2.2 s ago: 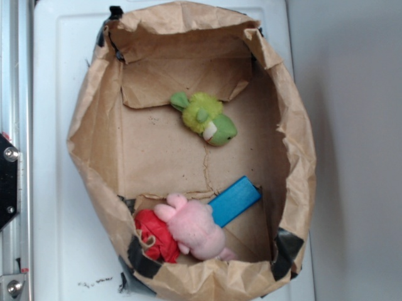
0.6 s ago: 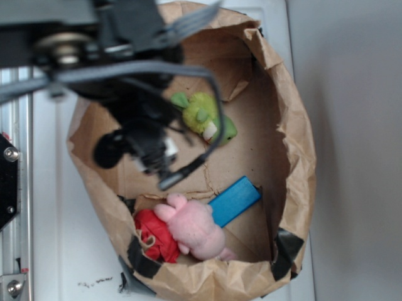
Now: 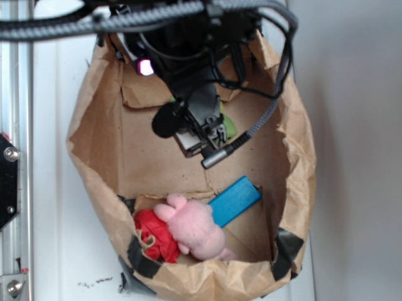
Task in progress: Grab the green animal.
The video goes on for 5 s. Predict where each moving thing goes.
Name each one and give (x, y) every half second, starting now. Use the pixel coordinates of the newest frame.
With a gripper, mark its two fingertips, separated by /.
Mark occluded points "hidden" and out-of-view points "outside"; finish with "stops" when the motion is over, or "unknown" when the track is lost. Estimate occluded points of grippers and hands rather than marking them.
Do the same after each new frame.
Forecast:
black robot gripper: (195, 134)/(165, 83) (198, 132)/(169, 82) (208, 129)/(177, 80) (226, 123)/(192, 77) (246, 117)/(207, 73) (247, 116)/(211, 73) (245, 120)/(223, 73) (235, 124)/(227, 73) (220, 127)/(218, 74) (198, 134)/(200, 77) (166, 145)/(185, 82)

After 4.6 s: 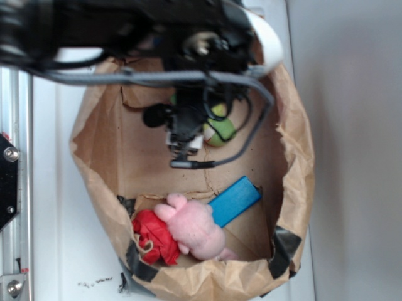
green plush animal: (206, 119) (206, 119) (206, 119) (204, 121) (199, 120) (197, 117) hidden hidden hidden hidden hidden
black robot gripper: (187, 138)/(190, 79) (161, 146)/(184, 83) (176, 141)/(200, 85) (180, 148)/(203, 92) (148, 169)/(173, 110) (140, 179)/(165, 119) (176, 169)/(197, 108) (202, 158)/(220, 100) (215, 152)/(233, 97) (218, 140)/(231, 103) (217, 133)/(227, 106)

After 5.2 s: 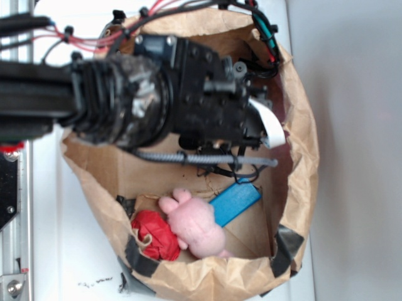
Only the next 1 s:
green plush animal: hidden (205, 100) (166, 91)
black robot gripper: (217, 132)/(225, 107) (213, 127)/(222, 95) (180, 124)/(187, 88)

